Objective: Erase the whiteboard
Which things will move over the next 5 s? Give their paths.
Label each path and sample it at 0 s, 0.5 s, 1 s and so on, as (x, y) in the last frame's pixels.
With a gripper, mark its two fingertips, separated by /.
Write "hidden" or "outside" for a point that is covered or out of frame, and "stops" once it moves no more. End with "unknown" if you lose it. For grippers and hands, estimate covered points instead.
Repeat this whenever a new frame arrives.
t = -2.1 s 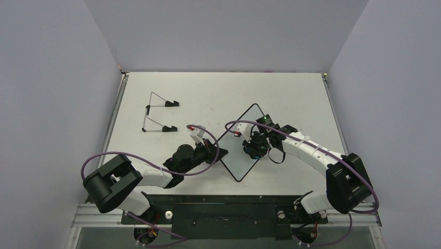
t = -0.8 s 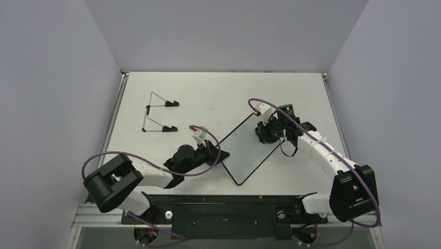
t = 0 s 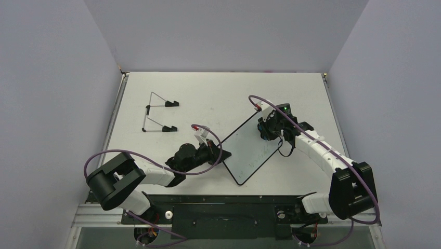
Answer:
blue eraser: (264, 131) (252, 143) (257, 143) (261, 142) (264, 138) (263, 140) (268, 140) (269, 141) (270, 141) (271, 142) (268, 139)
robot's right gripper: (263, 133)/(266, 131) (254, 143)/(256, 140) (258, 141)/(260, 138) (265, 139)/(267, 137) (258, 144)/(260, 142) (265, 139)/(267, 137) (267, 140)/(270, 138) (261, 148)/(262, 145) (268, 141)/(271, 139) (266, 145)/(268, 143) (262, 146)/(264, 144)

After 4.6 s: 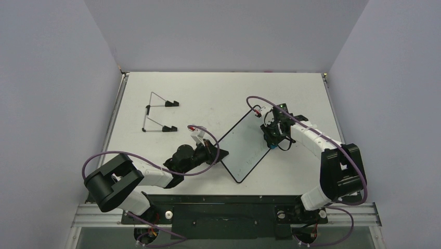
robot's right gripper: (269, 143)/(272, 141) (263, 142)/(266, 139) (262, 142)/(264, 139) (268, 137)/(271, 135) (271, 136)/(273, 134) (262, 141)/(264, 139) (273, 135)/(276, 134) (269, 137)/(271, 136) (267, 140)/(269, 137) (274, 136)/(277, 134) (260, 145)/(262, 143)

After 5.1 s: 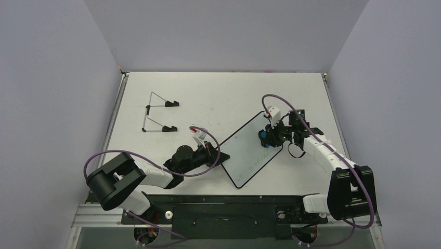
small black-framed whiteboard: (252, 149) (252, 149) (251, 149) (250, 148) (248, 146) (246, 144) (248, 144) (250, 144) (245, 141) (242, 139) (241, 139)
blue eraser: (264, 138) (262, 139) (262, 138) (274, 134) (272, 136) (256, 150) (249, 154) (243, 158) (242, 162) (242, 165) (242, 167)
robot's left gripper: (229, 155)/(229, 155) (229, 155)/(229, 155) (229, 155)/(230, 155) (229, 154)/(229, 154) (227, 152)/(227, 153) (225, 151)/(226, 151) (227, 151)/(227, 151) (229, 150)/(229, 150) (223, 147)/(223, 146) stops
robot's right gripper: (264, 141)/(266, 138) (275, 135)/(277, 133) (260, 141)/(262, 139) (275, 136)/(277, 134) (273, 136)/(275, 134) (254, 155)/(255, 153) (251, 155)/(252, 152) (243, 160)/(244, 157) (239, 174)/(238, 170) (241, 172)/(240, 169) (246, 169)/(246, 165)

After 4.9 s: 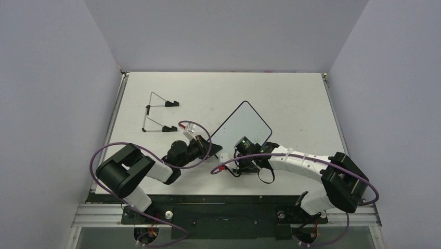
blue eraser: (243, 166) (239, 175) (240, 169) (244, 156) (238, 164) (243, 158) (243, 156) (240, 159) (240, 164) (245, 161) (250, 158)
robot's right gripper: (246, 169)/(245, 166) (242, 177)/(241, 174) (242, 170)/(242, 167) (244, 158)/(245, 155) (241, 163)/(242, 160) (237, 168)/(238, 165) (243, 157)/(245, 154) (246, 151)/(247, 149) (239, 168)/(240, 165) (245, 163)/(246, 160) (249, 159)/(250, 156)

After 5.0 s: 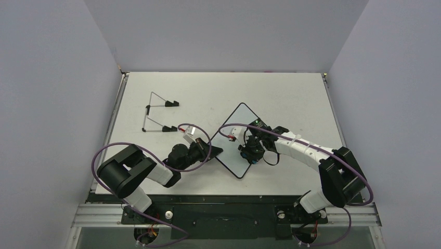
blue eraser: (249, 158) (251, 158) (245, 166) (251, 160) (251, 161) (249, 162) (248, 162) (250, 158) (254, 159) (253, 163) (252, 162)
robot's right gripper: (249, 159)/(250, 156) (247, 168)/(248, 165) (247, 168)/(247, 164) (250, 163)/(251, 160) (250, 164)/(251, 161) (248, 166)/(248, 163) (250, 161)/(251, 158) (253, 158)/(254, 154) (250, 165)/(250, 162) (252, 166)/(253, 163) (257, 157)/(259, 154)

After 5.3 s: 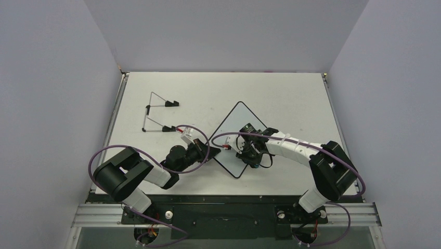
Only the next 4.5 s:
blue eraser: (252, 162) (252, 162) (258, 154) (255, 156) (251, 158) (253, 155) (249, 158) (249, 160) (253, 158) (253, 158)
robot's right gripper: (252, 163)/(253, 160) (255, 157)/(256, 155) (257, 156)/(258, 153) (251, 161)/(252, 158) (250, 161)/(251, 158) (254, 155)/(255, 152) (256, 150)/(257, 148) (252, 156)/(254, 153) (250, 163)/(251, 160) (258, 153)/(260, 150)

